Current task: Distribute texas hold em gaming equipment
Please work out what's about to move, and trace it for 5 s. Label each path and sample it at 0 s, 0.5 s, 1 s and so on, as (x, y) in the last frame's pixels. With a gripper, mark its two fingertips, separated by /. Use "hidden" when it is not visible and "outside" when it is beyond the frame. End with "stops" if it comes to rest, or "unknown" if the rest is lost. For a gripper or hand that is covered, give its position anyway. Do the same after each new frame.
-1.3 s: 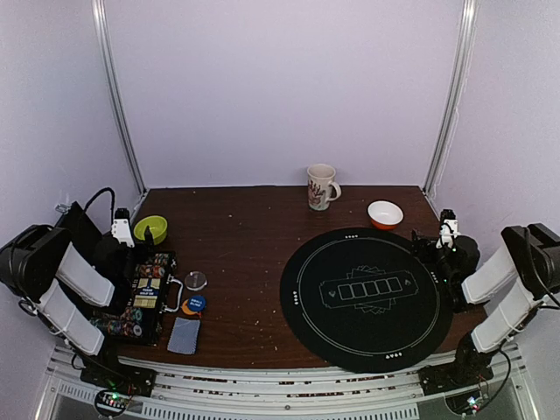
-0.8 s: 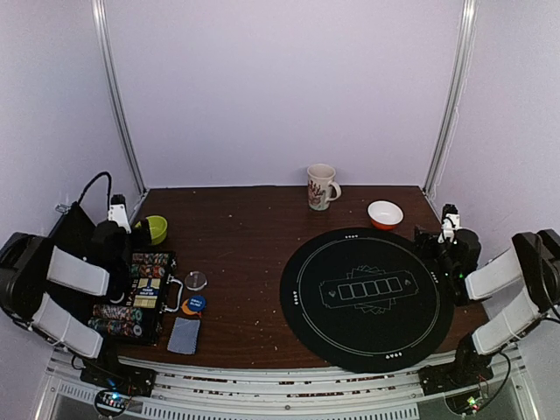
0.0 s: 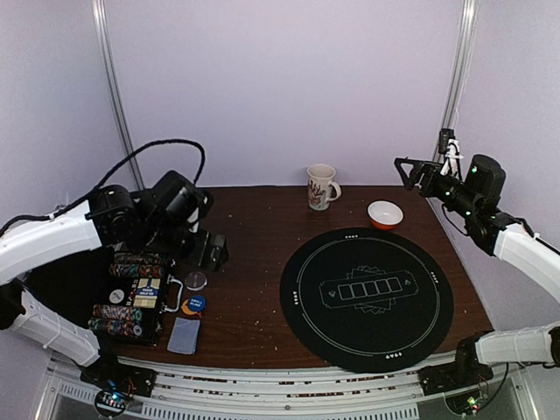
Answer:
left gripper: (198, 265)/(217, 270) (187, 280)/(207, 284) (176, 296)/(196, 297) (174, 289)/(194, 291) (187, 279)/(203, 283) (190, 281)/(205, 284) (192, 283)/(206, 287) (193, 287)/(207, 291) stops
right gripper: (396, 160)/(418, 161) (378, 172)/(402, 168) (360, 184)/(386, 176) (348, 193)/(374, 181) (347, 196)/(374, 184) (347, 200)/(374, 188) (347, 203)/(374, 190) (347, 204)/(374, 192) stops

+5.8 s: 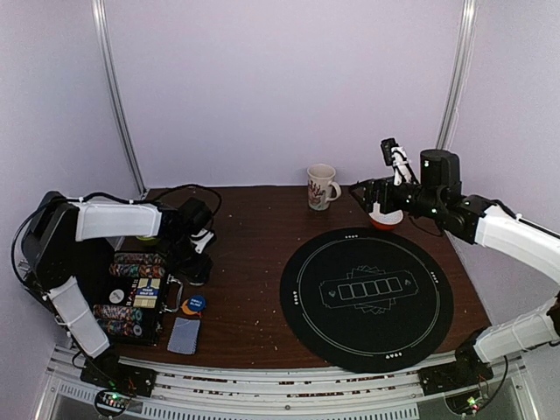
clear round dealer button: (197, 277) hidden hidden hidden hidden (347, 241) (355, 248) (364, 255) stops
left gripper: (193, 279)/(205, 283) (222, 263)/(236, 259) (225, 262)/(244, 256) (227, 262)/(247, 256) (230, 262)/(250, 254) (234, 262)/(254, 251) (230, 269)/(249, 258) (224, 276)/(242, 265) (213, 287)/(227, 283) (192, 307)/(204, 310) (195, 307)/(208, 309)
right gripper: (348, 188)/(369, 181) (326, 185)/(342, 178) (262, 224)/(279, 212) (242, 237)/(256, 226) (292, 240)/(301, 231) (345, 242)/(348, 235) (359, 247)/(362, 241) (369, 253)/(372, 247) (367, 231)/(375, 219) (361, 232)/(368, 218) (362, 234)/(369, 220)

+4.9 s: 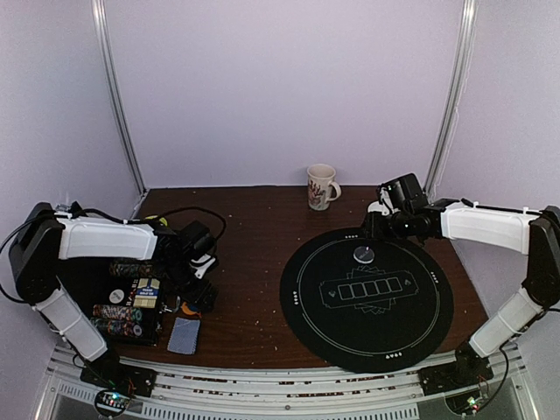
blue small blind button: hidden (195, 304) (193, 303) (193, 303) (193, 303) (193, 301) (196, 297) (213, 276) hidden hidden hidden
left gripper: (195, 309)/(208, 310) (193, 303)/(207, 306) (193, 299)/(206, 305) (192, 300)/(204, 305) (191, 300)/(203, 305) (192, 299)/(202, 303) (194, 294)/(205, 298) (211, 276)/(222, 276) (218, 269)/(232, 265) stops
right gripper: (361, 234)/(368, 220) (363, 236)/(369, 222) (363, 236)/(369, 222) (363, 238)/(369, 223) (363, 239)/(369, 224) (363, 239)/(369, 224) (361, 240)/(368, 225) (293, 228)/(305, 218) (246, 242)/(259, 234) (229, 254)/(240, 245) (223, 260)/(232, 252)

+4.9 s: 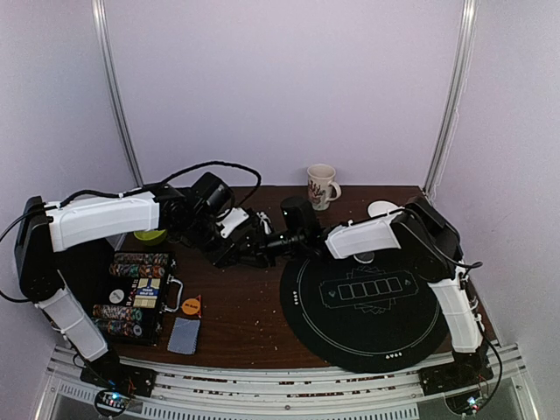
blue small blind button: hidden hidden (248, 267) (341, 244) (399, 255) (419, 271) (435, 288) (429, 306) (423, 325) (421, 333) (421, 333)
left gripper: (218, 267)/(235, 262) (217, 269)/(235, 265) (223, 274)/(243, 267) (225, 260)/(241, 251) (228, 255)/(242, 242) (227, 257)/(241, 244) (226, 258)/(240, 246) (225, 259)/(238, 246) (223, 259)/(236, 247) (201, 279)/(214, 277) (190, 296)/(202, 300)
right gripper: (224, 259)/(234, 250) (221, 263)/(228, 256) (247, 262)/(251, 258) (343, 240)/(346, 236) (401, 252)/(405, 248) (422, 269)/(425, 265) (439, 284)/(441, 279) (437, 287)/(437, 277) (436, 289)/(432, 275) (387, 274)/(390, 255) (360, 266)/(365, 246)

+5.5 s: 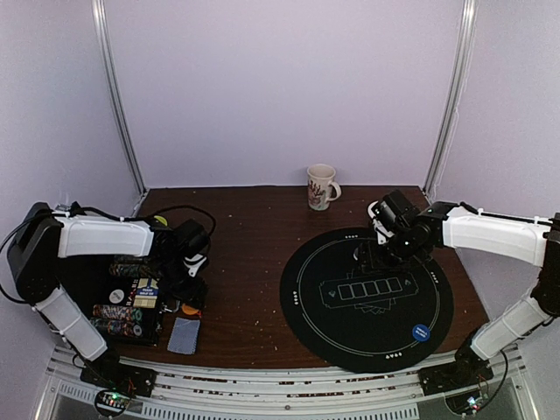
orange big blind button: (191, 306) (191, 306) (190, 308) (189, 310) (189, 307) (226, 280) hidden hidden hidden (330, 339) (330, 339)
left gripper: (189, 305)/(201, 309) (189, 305)/(201, 309) (188, 306)/(200, 311) (187, 307)/(198, 312) (188, 303)/(198, 308) (234, 288)/(247, 286) (307, 329)/(325, 325) (317, 340)/(337, 336) (319, 336)/(341, 330) (258, 275)/(278, 267) (165, 250)/(185, 247)
right gripper: (357, 267)/(360, 247) (357, 267)/(360, 247) (357, 269)/(360, 248) (357, 269)/(360, 249) (357, 269)/(360, 249) (351, 255)/(356, 236) (392, 244)/(400, 228) (396, 252)/(403, 236) (398, 255)/(404, 238) (390, 246)/(397, 230) (372, 239)/(378, 224)

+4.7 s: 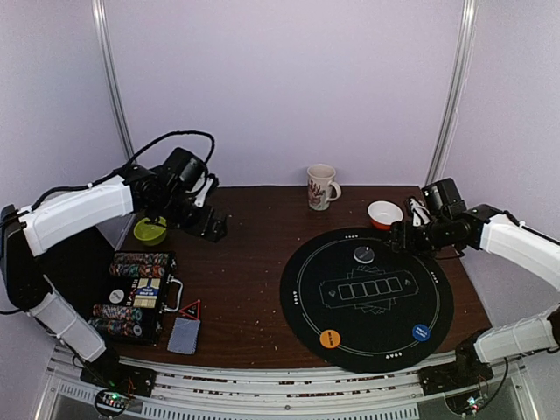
left gripper: (209, 241)/(224, 235) (146, 254)/(168, 253) (135, 261)/(157, 260) (135, 263)/(155, 264) (137, 264)/(156, 264) (142, 264)/(160, 265) (143, 264)/(160, 265) (139, 264)/(156, 265) (137, 264)/(154, 265) (137, 263)/(155, 264) (142, 263)/(158, 264)
right gripper: (385, 244)/(392, 228) (366, 237)/(372, 222) (360, 234)/(365, 220) stops

